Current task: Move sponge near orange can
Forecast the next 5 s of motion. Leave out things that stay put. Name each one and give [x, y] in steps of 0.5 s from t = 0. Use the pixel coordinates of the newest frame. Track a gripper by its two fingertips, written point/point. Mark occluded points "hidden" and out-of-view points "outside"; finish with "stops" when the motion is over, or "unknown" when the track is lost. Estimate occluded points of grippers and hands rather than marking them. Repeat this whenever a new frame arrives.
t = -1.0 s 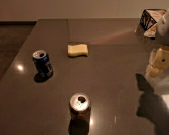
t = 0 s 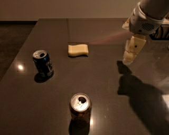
yellow sponge: [78, 51] [78, 51] [78, 51] [78, 51] [78, 51] [78, 51] [79, 50] [83, 50] [87, 54] [93, 64] [100, 71]
robot gripper: [126, 63]/[127, 50] [107, 57]/[108, 45] [91, 56]/[92, 45] [86, 58]/[87, 46] [81, 60]/[83, 48] [81, 57]/[82, 50] [83, 54]/[83, 49] [88, 54]/[88, 49] [93, 59]/[93, 52] [101, 68]/[99, 61] [109, 75]/[106, 68]

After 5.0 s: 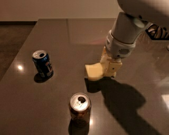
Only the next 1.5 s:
yellow sponge: [100, 71] [102, 78] [102, 85] [102, 89]
robot gripper: [109, 75]/[106, 68] [111, 82]/[108, 74] [112, 89]/[108, 81] [112, 93]/[107, 85]

